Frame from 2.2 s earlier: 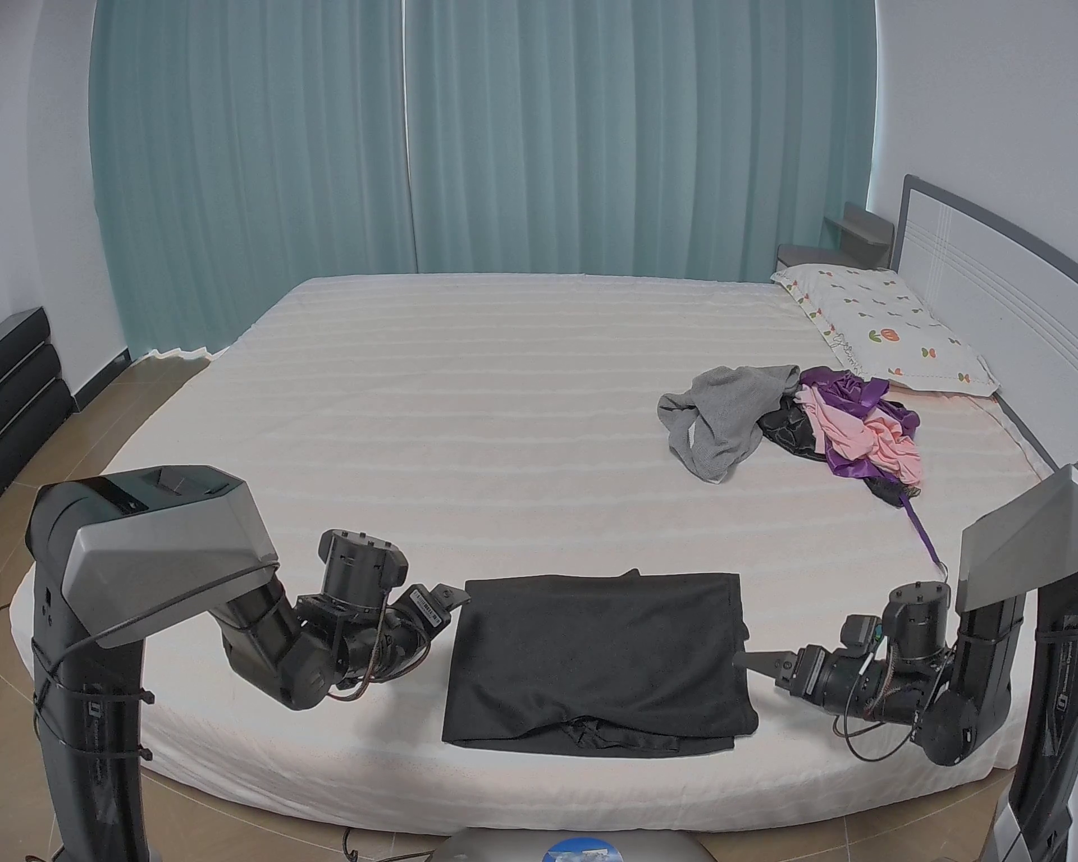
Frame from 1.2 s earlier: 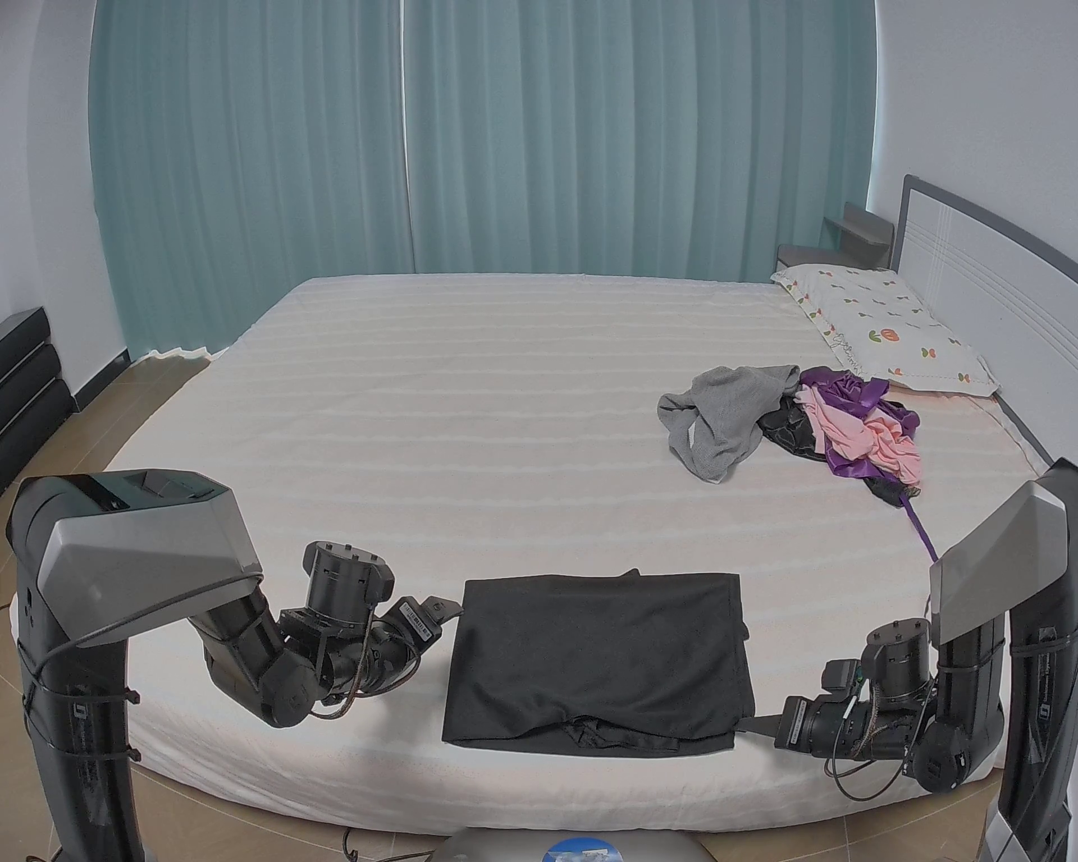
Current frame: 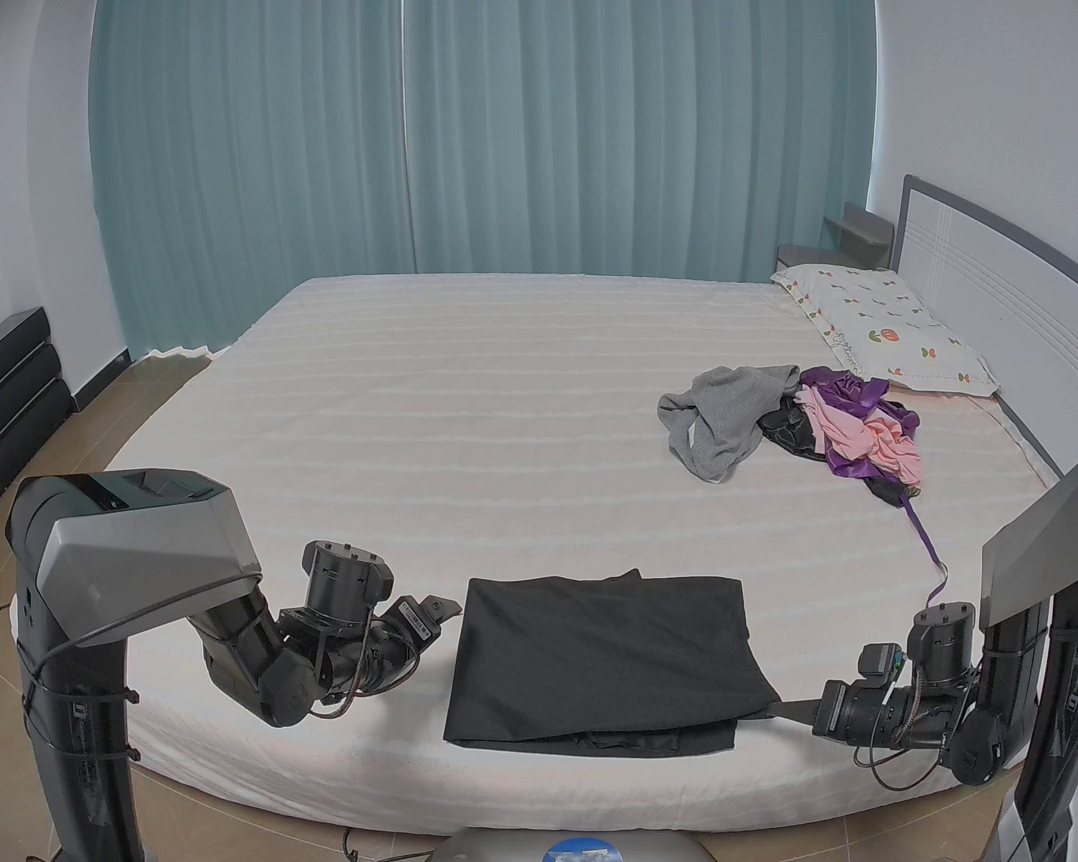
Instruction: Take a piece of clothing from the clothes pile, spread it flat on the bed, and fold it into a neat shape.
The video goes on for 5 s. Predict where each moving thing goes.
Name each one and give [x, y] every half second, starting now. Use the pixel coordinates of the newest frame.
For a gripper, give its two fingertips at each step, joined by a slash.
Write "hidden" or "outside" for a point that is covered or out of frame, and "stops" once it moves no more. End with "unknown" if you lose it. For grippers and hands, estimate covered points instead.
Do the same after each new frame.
robot's left gripper: [403, 660]/[456, 610] [403, 660]/[457, 610] [403, 660]/[457, 610] [404, 660]/[458, 611] [403, 658]/[457, 609] [402, 659]/[457, 610] [403, 659]/[457, 609] [403, 658]/[457, 609] [406, 655]/[460, 606] [428, 627]/[489, 594] [454, 637]/[516, 609]
robot's right gripper: [772, 710]/[774, 711] [754, 732]/[788, 737] [728, 636]/[772, 653] [703, 558]/[745, 586] [723, 575]/[726, 577] [740, 567]/[742, 569] [742, 570]/[744, 572] [725, 561]/[764, 591] [752, 572]/[787, 614] [765, 589]/[797, 633] [762, 594]/[794, 638]

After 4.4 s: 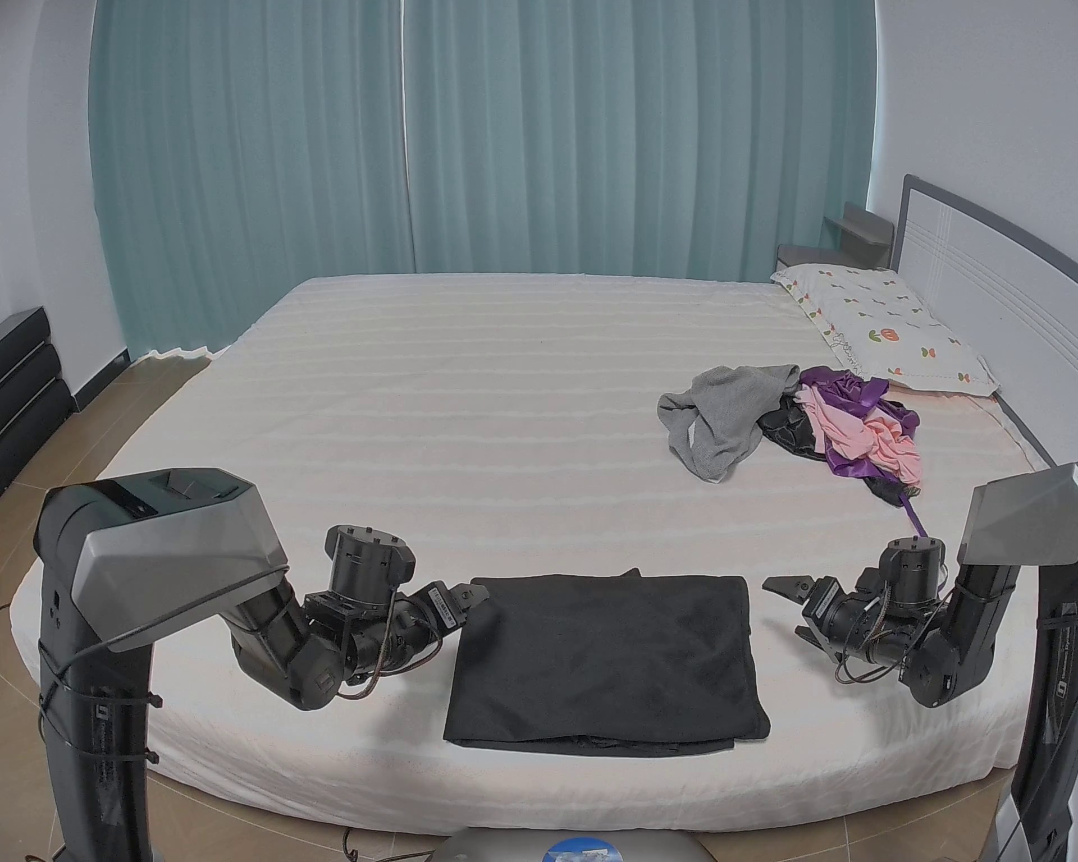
robot's left gripper: [421, 631]/[482, 595] [449, 642]/[511, 613] [458, 643]/[519, 619] [479, 634]/[483, 633] [474, 639]/[478, 638] [474, 639]/[479, 637] [469, 641]/[473, 639] [466, 642]/[470, 640] [462, 641]/[466, 639] [459, 640]/[464, 638] [460, 650]/[464, 648]
robot's right gripper: [766, 587]/[798, 632] [762, 594]/[794, 638] [759, 596]/[792, 639] [759, 596]/[792, 640] [759, 597]/[792, 640] [759, 597]/[792, 640] [759, 599]/[791, 642] [748, 607]/[782, 650] stops

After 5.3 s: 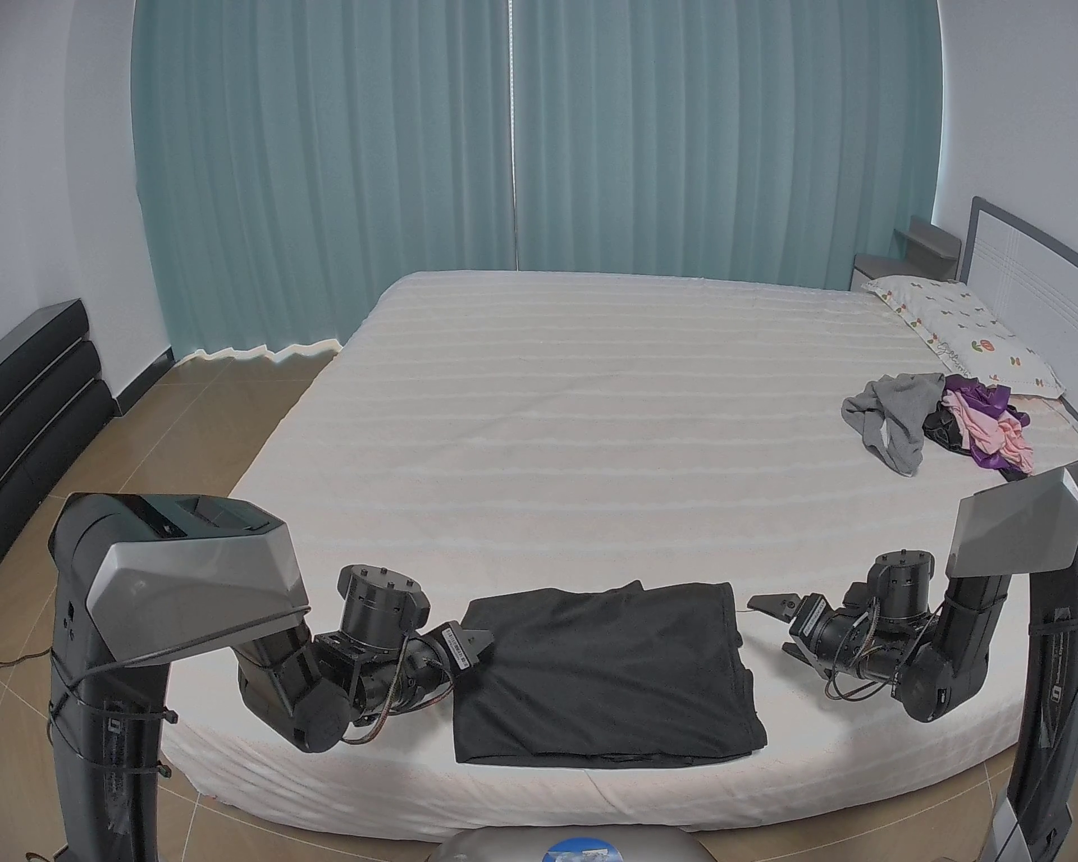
robot's left gripper: [445, 661]/[488, 639] [417, 657]/[477, 619] [331, 619]/[384, 567] [192, 509]/[256, 455] [48, 502]/[109, 462] outside/[24, 557] outside outside [20, 699]/[90, 728] [37, 706]/[111, 745] [54, 718]/[132, 763]
robot's right gripper: [752, 606]/[785, 648] [750, 609]/[785, 651] [763, 595]/[802, 632] [854, 526]/[903, 547] [964, 526]/[1008, 526] [978, 695]/[1030, 652] [1038, 722]/outside outside [1034, 703]/outside [1035, 701]/outside [1010, 728]/[1069, 690]

